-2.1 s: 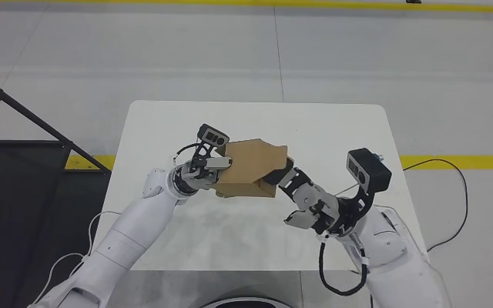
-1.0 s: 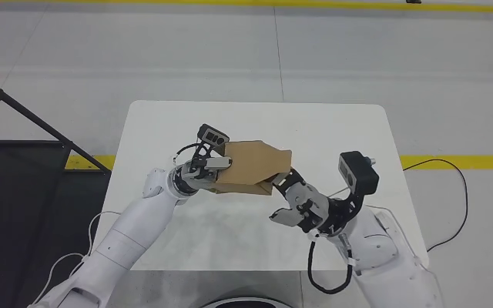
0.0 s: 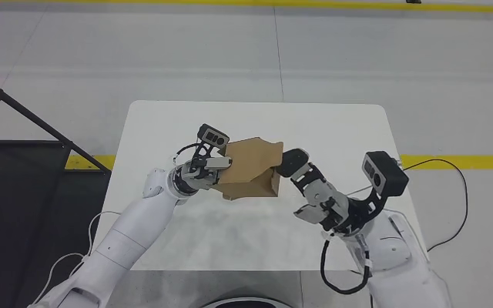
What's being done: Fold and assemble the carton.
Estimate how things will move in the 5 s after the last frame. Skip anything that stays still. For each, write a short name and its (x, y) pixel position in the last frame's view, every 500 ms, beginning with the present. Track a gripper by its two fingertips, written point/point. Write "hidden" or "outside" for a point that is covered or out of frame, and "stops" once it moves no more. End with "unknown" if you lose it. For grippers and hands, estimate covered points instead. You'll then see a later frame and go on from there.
robot's right gripper: (301, 215)/(283, 153) (286, 220)/(271, 160) (268, 218)/(261, 161) (264, 216)/(258, 161) (257, 219)/(253, 163) (277, 218)/(268, 159) (302, 220)/(287, 157) (282, 225)/(272, 163) (264, 220)/(262, 162) (259, 213)/(260, 159) (277, 209)/(273, 157)

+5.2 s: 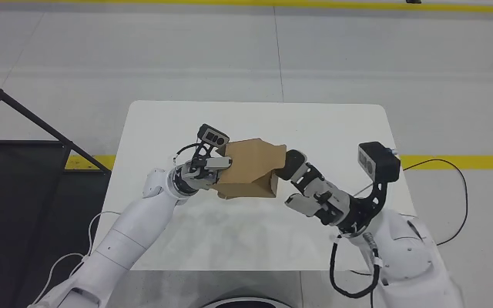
robot's right gripper: (291, 203)/(281, 156) (285, 187)/(290, 159) (280, 191)/(290, 164) (272, 198)/(285, 172) (266, 186)/(280, 170) (278, 170)/(287, 162) (279, 166)/(283, 163) (274, 169)/(278, 168) (267, 172)/(273, 169) (271, 173)/(276, 170) (272, 174)/(276, 172)

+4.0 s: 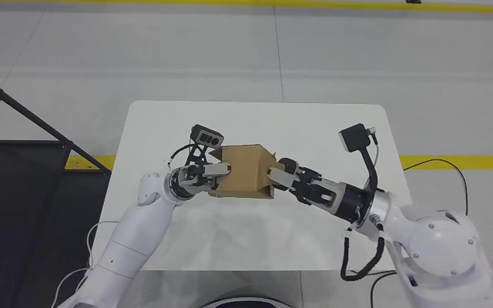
robot's left gripper: (233, 167)/(232, 166) (231, 165)/(230, 165) (231, 165)/(231, 165) (230, 166)/(229, 165) (232, 167)/(231, 166) (236, 167)/(236, 167) (244, 171)/(243, 170) (245, 170)/(244, 170) (246, 170)/(245, 170) (241, 164)/(241, 164) (241, 163)/(241, 163)
robot's right gripper: (267, 172)/(273, 169) (271, 173)/(276, 170) (272, 174)/(276, 172) (272, 173)/(276, 171) (268, 174)/(272, 172) (263, 178)/(268, 173) (261, 181)/(266, 175) (259, 184)/(263, 178) (257, 183)/(258, 181) (269, 179)/(270, 178) (281, 180)/(281, 178)

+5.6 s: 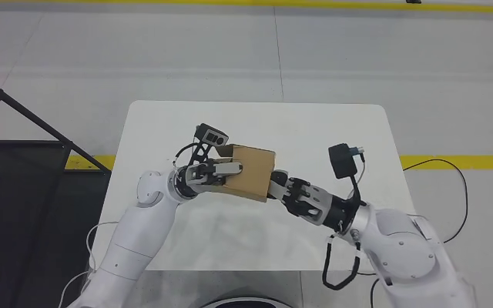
robot's right gripper: (261, 182)/(262, 180) (267, 180)/(268, 177) (288, 182)/(289, 177) (311, 178)/(310, 174) (295, 180)/(295, 180) (286, 177)/(286, 177) (284, 176)/(284, 175) (270, 178)/(270, 178) (261, 179)/(261, 179) (256, 179)/(256, 179) (277, 181)/(277, 180)

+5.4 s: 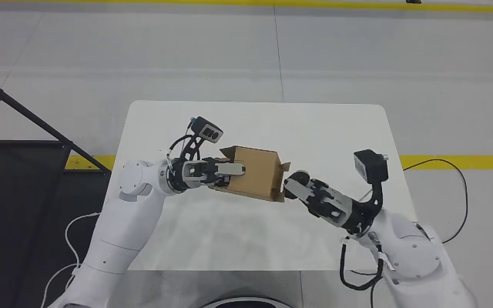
brown cardboard carton: (250, 174) (250, 173) (245, 172) (245, 174) (246, 175) (246, 176) (246, 174) (246, 174) (245, 176) (243, 185) (238, 197)
robot's left gripper: (246, 168)/(246, 168) (244, 168)/(244, 167) (248, 169)/(247, 169) (247, 170)/(247, 170) (248, 170)/(248, 170) (248, 169)/(247, 169) (248, 167)/(247, 167) (252, 169)/(252, 169) (252, 169)/(252, 169) (255, 187)/(255, 187) (250, 204)/(251, 204)
robot's right gripper: (284, 180)/(284, 180) (291, 171)/(291, 171) (267, 179)/(267, 179) (259, 178)/(259, 178) (255, 180)/(255, 180) (277, 181)/(277, 181) (294, 181)/(294, 181) (296, 185)/(296, 185) (312, 208)/(295, 174) stops

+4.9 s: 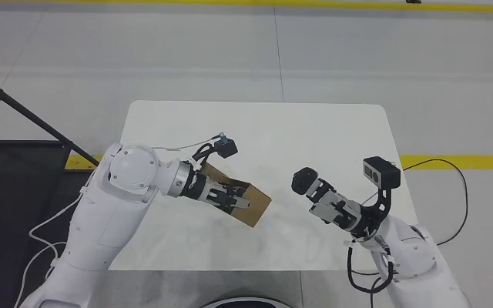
brown cardboard carton: (238, 197) (237, 197) (233, 195) (231, 192) (227, 188) (226, 184) (226, 186) (227, 188) stops
robot's left gripper: (250, 204)/(251, 204) (251, 204)/(251, 204) (245, 208)/(245, 208) (244, 210)/(244, 210) (239, 203)/(239, 203) (232, 205)/(232, 205) (225, 208)/(225, 208) (229, 207)/(228, 211) (232, 198)/(228, 222) (234, 179)/(230, 231) (210, 164)/(221, 214)
robot's right gripper: (315, 210)/(295, 174) (315, 210)/(295, 174) (315, 210)/(295, 174) (315, 210)/(295, 174) (315, 210)/(295, 174) (315, 210)/(295, 174) (315, 210)/(295, 174) (315, 210)/(295, 174) (315, 210)/(295, 174) (315, 210)/(295, 174) (293, 236)/(293, 182)

